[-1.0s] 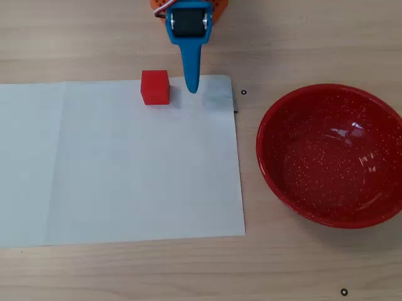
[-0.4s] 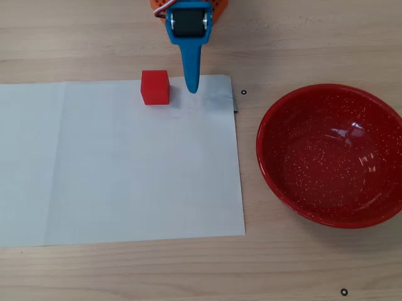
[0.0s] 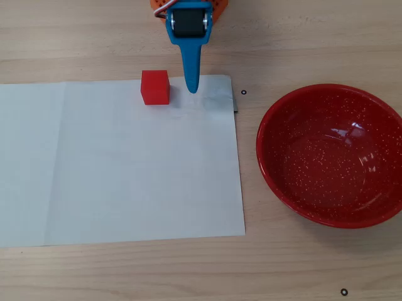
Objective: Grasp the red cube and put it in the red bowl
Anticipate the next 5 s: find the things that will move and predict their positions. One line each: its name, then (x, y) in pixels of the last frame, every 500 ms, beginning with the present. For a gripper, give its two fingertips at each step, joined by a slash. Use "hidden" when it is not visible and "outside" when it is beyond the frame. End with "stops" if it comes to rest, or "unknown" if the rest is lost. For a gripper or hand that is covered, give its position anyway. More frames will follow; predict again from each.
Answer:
red cube: (155, 87) (155, 87) (155, 87) (155, 87) (155, 87) (155, 87) (155, 87) (155, 88) (155, 91) (155, 93) (150, 80)
blue gripper: (193, 92)/(193, 89) (182, 76)/(182, 74) (173, 57)/(173, 55) (155, 54)/(156, 52) (147, 83)/(152, 59) (147, 105)/(152, 67) (149, 119)/(153, 74) (152, 128)/(155, 81) (153, 126)/(155, 85) (155, 113)/(155, 86) (150, 100)/(151, 72)

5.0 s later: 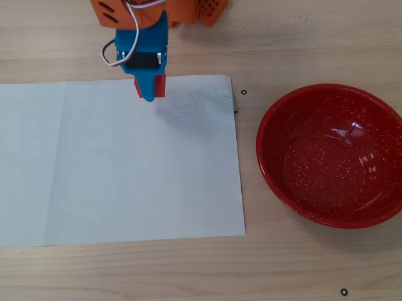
red cube: (150, 80) (150, 65) (218, 93) (287, 121) (344, 165) (337, 175) (322, 163) stops
blue gripper: (150, 100)/(151, 72) (149, 87)/(150, 58) (223, 115)/(215, 86) (296, 143)/(279, 114) (351, 162)/(326, 137) (348, 143)/(335, 133) (304, 101)/(302, 99) (254, 84)/(253, 81) (210, 86)/(210, 83) (184, 87)/(184, 85) (185, 90)/(185, 87)

